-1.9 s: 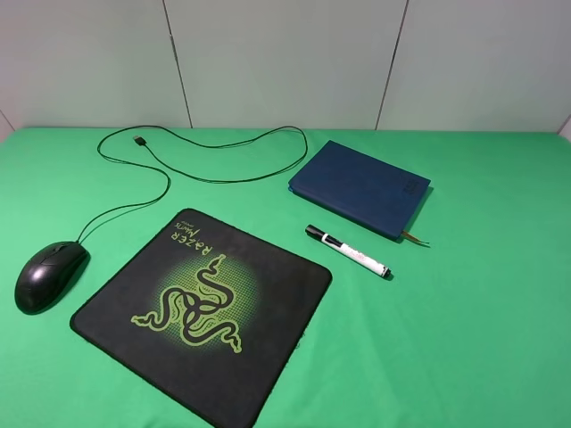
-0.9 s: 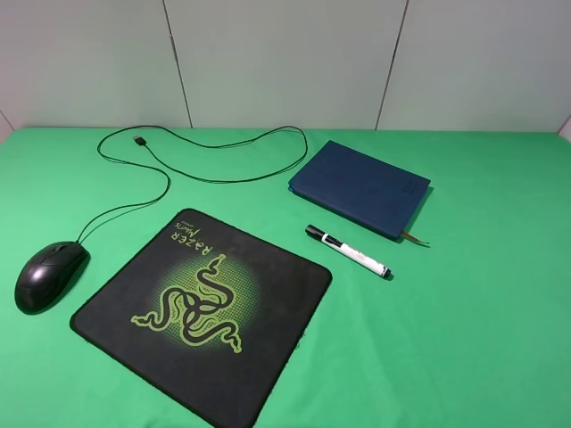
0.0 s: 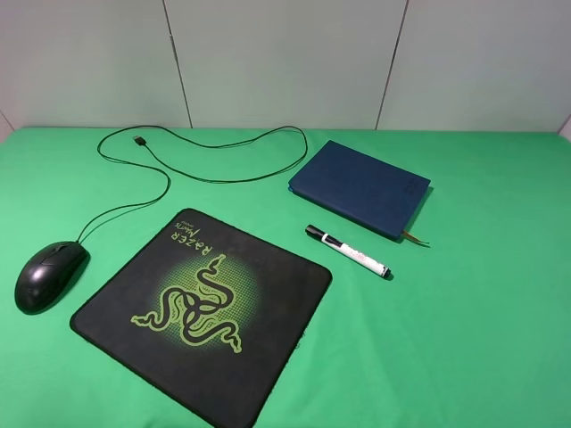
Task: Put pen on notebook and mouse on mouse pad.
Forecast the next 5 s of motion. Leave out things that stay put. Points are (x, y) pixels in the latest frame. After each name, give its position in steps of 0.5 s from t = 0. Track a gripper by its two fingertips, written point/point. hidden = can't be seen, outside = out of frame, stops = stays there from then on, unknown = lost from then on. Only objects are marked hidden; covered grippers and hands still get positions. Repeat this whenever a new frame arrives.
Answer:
black wired mouse: (52, 276) (52, 276) (52, 276) (52, 276) (52, 276) (52, 276) (47, 262) (42, 246) (42, 232) (105, 240) (158, 267)
left gripper: outside outside outside (56, 248)/(0, 240) (74, 278)/(0, 272) (88, 283)/(13, 281) (81, 269)/(14, 265) (72, 253)/(12, 246) (68, 239)/(16, 230) (130, 247)/(79, 237) (183, 273)/(133, 263)

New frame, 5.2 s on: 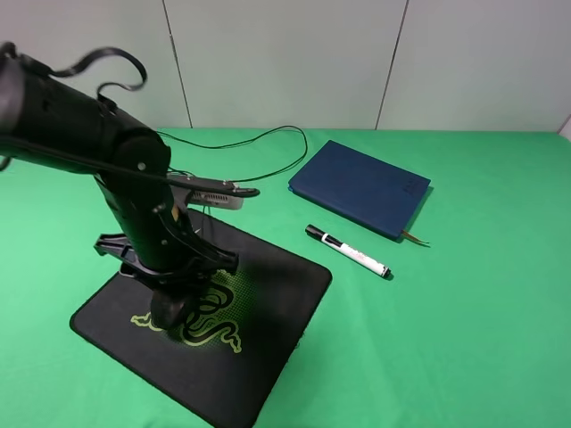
black wired mouse: (179, 290) (184, 294) (189, 298) stops
left gripper: (203, 296)/(154, 286) (214, 299)/(153, 290) (225, 302)/(151, 293) (205, 253)/(118, 241) (161, 204)/(65, 191) outside outside outside outside outside outside

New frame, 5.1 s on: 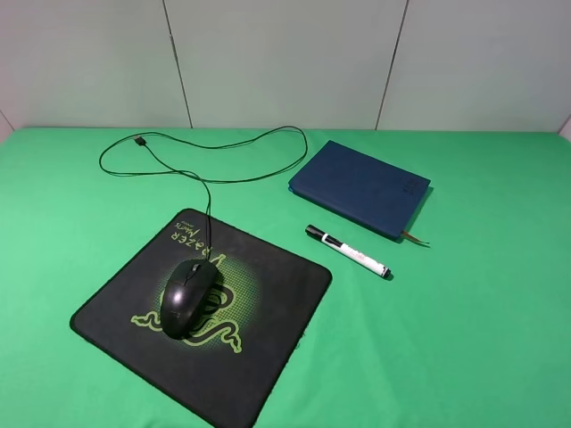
white marker pen with black cap: (348, 251) (348, 251) (348, 251) (348, 251) (348, 251) (348, 251) (348, 251) (348, 251) (349, 251) (350, 250) (350, 216)
right gripper: outside outside (434, 189)/(460, 158) (372, 207)/(396, 176) (327, 244)/(352, 209) (325, 278)/(349, 240) (328, 272)/(346, 243) (331, 266)/(344, 245) (334, 262)/(344, 245) (337, 258)/(344, 245) (342, 223)/(348, 211)

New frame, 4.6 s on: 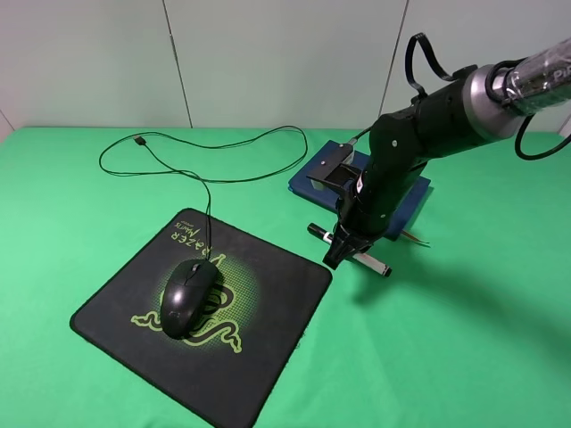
white marker pen with black cap: (350, 250) (350, 207) (352, 180) (355, 178) (357, 181) (359, 180) stops
right gripper: (338, 257)/(344, 245) (343, 214)/(349, 203) (347, 186)/(352, 175) (350, 184)/(355, 173) (348, 190)/(358, 174) (345, 194)/(362, 171) (341, 199)/(366, 167) (345, 186)/(373, 154) (361, 156)/(391, 125) (382, 103)/(432, 75) (433, 33)/(502, 8)

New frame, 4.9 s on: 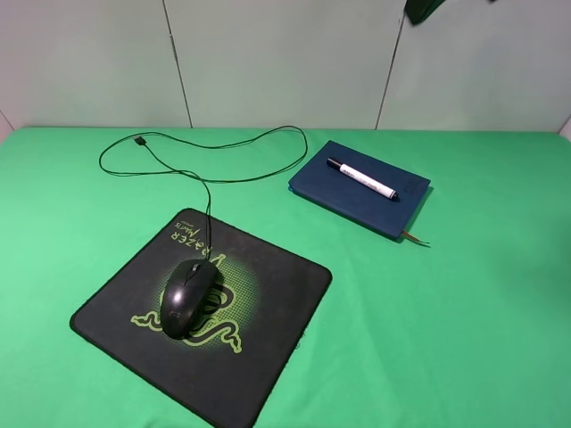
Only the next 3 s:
right gripper: (413, 24)/(490, 1) (536, 78)/(568, 45) outside outside outside outside outside

